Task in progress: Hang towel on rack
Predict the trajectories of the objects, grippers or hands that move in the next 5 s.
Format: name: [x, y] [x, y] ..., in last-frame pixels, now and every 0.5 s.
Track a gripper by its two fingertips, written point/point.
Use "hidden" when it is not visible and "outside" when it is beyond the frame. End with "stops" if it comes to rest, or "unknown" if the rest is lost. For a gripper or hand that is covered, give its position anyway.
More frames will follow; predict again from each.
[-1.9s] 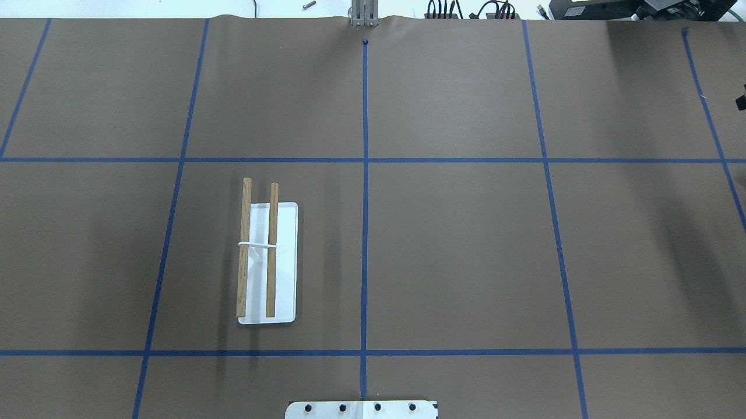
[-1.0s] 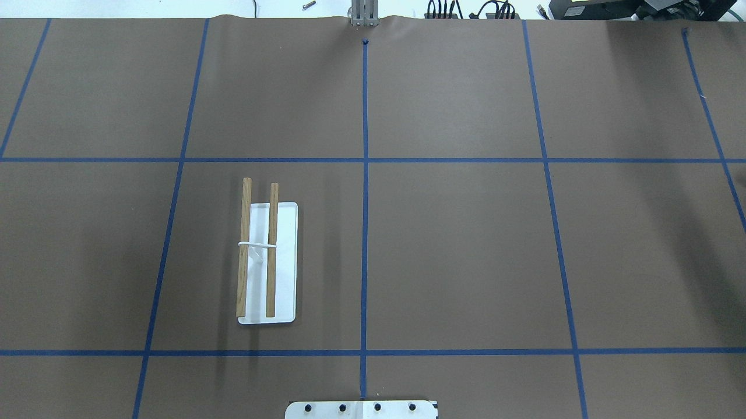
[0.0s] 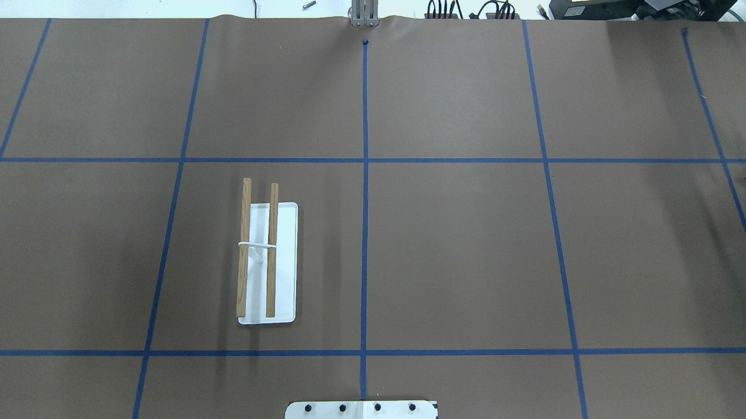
blue towel: hidden hidden hidden hidden [620, 121] [523, 118] [462, 95] [401, 80] [380, 68] [372, 60] [364, 51]
robot's left gripper: outside outside outside outside outside/[6, 75] [55, 65]/[88, 43] [128, 74]/[156, 36] [207, 98]/[229, 46] [254, 109]/[269, 50] [281, 124]/[289, 65] [306, 136]/[307, 80]
robot's right gripper: [743, 181]/outside outside outside outside [673, 77]/[674, 77] [560, 62]/[560, 62] [480, 37]/[481, 38] [431, 24]/[431, 25] [401, 14]/[401, 15] [385, 2]/[385, 3] outside

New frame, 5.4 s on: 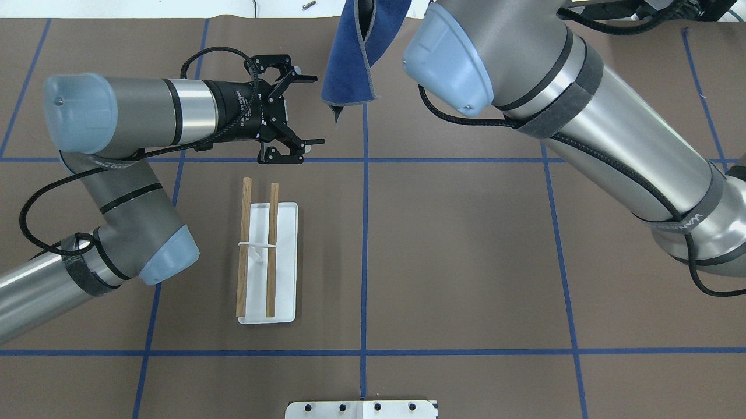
blue towel: [358, 44] [359, 52] [360, 60] [372, 58] [384, 47] [386, 39] [373, 44] [365, 45] stops
robot's left gripper: [321, 140]/[315, 83] [322, 124]/[309, 68] [323, 117]/[306, 61] [325, 120]/[308, 65] [326, 118]/[308, 62] [338, 120]/[315, 66] [357, 118]/[328, 66] [368, 120]/[337, 71] [364, 119]/[333, 71] [361, 116]/[329, 68] [355, 101]/[333, 70]

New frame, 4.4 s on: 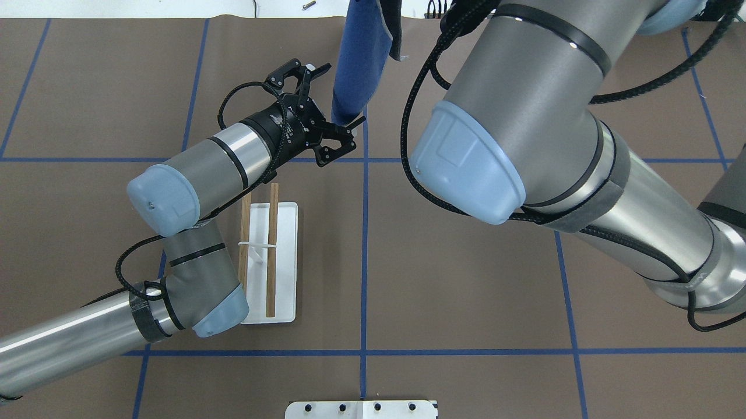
blue towel: [364, 50] [364, 46] [357, 69] [350, 96] [345, 109] [341, 142] [315, 175] [291, 207] [264, 223] [256, 230] [259, 234]
robot's left gripper: [361, 116]/[330, 69] [356, 104]/[331, 69] [344, 87]/[343, 86] [343, 86]/[343, 85] [341, 88]/[341, 87] [338, 117]/[339, 116] [306, 151]/[306, 151] [291, 188]/[292, 188] [237, 212]/[238, 212] [232, 216]/[235, 216] [212, 220]/[226, 219]
robot's right gripper: outside outside outside outside/[411, 31] outside/[433, 60] [459, 7]/[456, 77] [472, 27]/[475, 91] [475, 32]/[478, 95] stops

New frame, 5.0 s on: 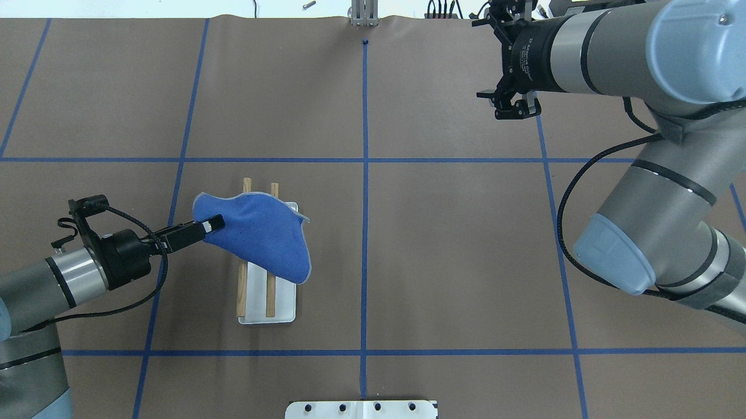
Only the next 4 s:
robot's left gripper: [212, 220]/[225, 219] [178, 202]/[198, 198] [117, 137]/[140, 126] [30, 73]/[68, 64] outside/[20, 60] outside outside outside outside
robot's right gripper: [478, 28]/[482, 91] [485, 21]/[490, 84] [499, 17]/[512, 75] [557, 27]/[587, 70] [630, 31]/[670, 56] [677, 55]/[722, 61] [721, 79]/outside [726, 91]/outside [725, 93]/outside

